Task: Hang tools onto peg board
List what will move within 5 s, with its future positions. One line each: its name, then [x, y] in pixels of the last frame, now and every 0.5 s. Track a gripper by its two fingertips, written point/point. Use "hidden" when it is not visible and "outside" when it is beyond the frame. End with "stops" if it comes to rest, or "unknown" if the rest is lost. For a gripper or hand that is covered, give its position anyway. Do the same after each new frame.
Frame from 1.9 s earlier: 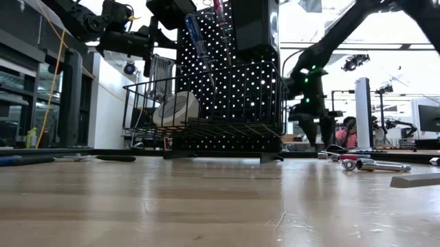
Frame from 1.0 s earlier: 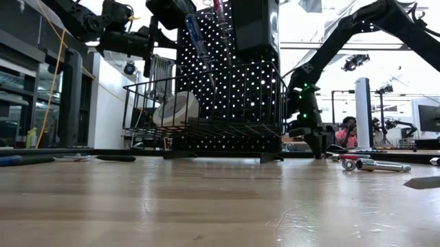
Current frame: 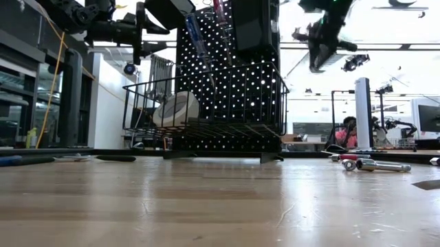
small chrome socket: [316, 67] [294, 38] [284, 25] hidden hidden hidden hidden hidden hidden hidden hidden
robot's left gripper: [167, 47]/[170, 34] [169, 45]/[170, 31] [166, 66]/[168, 52] [165, 64]/[167, 52] [165, 64]/[167, 52] [148, 55]/[151, 45] [141, 43]/[145, 33] [141, 40]/[145, 30] [143, 39]/[146, 27] [140, 42]/[144, 31] [164, 67]/[165, 55]
robot's right gripper: [307, 77]/[309, 78] [289, 46]/[291, 47] [277, 32]/[278, 34] outside outside outside outside outside outside outside outside

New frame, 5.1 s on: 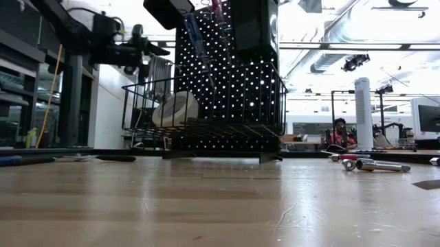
robot's left gripper: [171, 66]/[171, 54] [178, 60]/[177, 49] [177, 60]/[175, 49] [179, 60]/[178, 51] [182, 65]/[182, 61] [188, 62]/[185, 54] [186, 55]/[183, 47] [186, 57]/[185, 50] stops
robot's right gripper: outside outside [338, 42]/[375, 62] [344, 82]/[374, 90] [316, 67]/[349, 84] [305, 63]/[337, 81] [306, 63]/[336, 82] [308, 61]/[336, 81] [307, 43]/[330, 56] outside [269, 2]/[269, 2]

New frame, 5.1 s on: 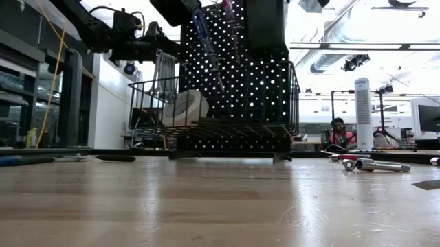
black pegboard stand with wire basket: [229, 75] [237, 74] stops
chrome socket extension bar: [383, 165] [383, 165] [383, 165] [383, 165] [383, 165] [383, 165] [383, 165] [383, 165] [383, 165] [385, 156] hidden
large chrome socket: [349, 165] [349, 165] [349, 165] [349, 165] [349, 165] [349, 165] [349, 165] [349, 165] [351, 165] [360, 165] [376, 166]
robot's right gripper: [270, 4]/[270, 4] [273, 16]/[273, 16] [270, 18]/[270, 18] outside outside [434, 72]/[421, 84] [416, 140]/[401, 136] [379, 166]/[364, 164] [366, 179]/[356, 177] [378, 183]/[377, 183] [357, 91]/[356, 93]

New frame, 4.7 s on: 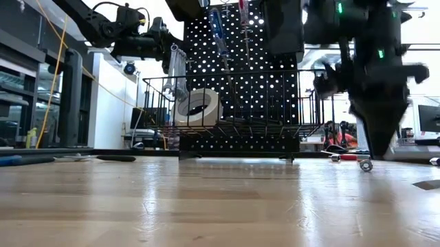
large chrome socket: [366, 165] [383, 166] [401, 167] [424, 168] [438, 168] hidden hidden hidden hidden hidden hidden
robot's right gripper: [379, 168]/[378, 168] outside/[279, 3] outside outside outside outside/[338, 2] outside outside outside outside outside

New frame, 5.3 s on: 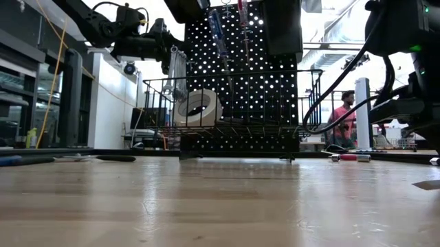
large chrome socket: hidden [439, 163] [423, 161] [430, 162] [430, 162] [433, 164] [434, 164] hidden hidden hidden [423, 165]
robot's right gripper: outside outside outside outside outside [429, 194]/outside [434, 196]/outside outside outside outside [369, 113]/[370, 114]

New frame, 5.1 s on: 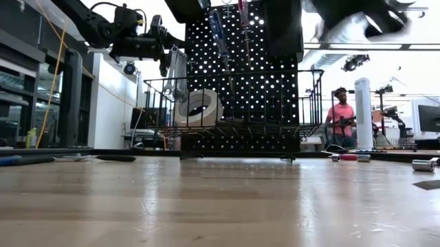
large chrome socket: [423, 165] [416, 166] [410, 166] [405, 167] [404, 167] [404, 167] [404, 167] [391, 122] [368, 54] hidden hidden
robot's right gripper: [320, 56]/[320, 56] outside outside outside outside/[336, 6] [419, 158]/[436, 152] [396, 191]/[416, 190] [410, 189]/[413, 189] outside outside outside

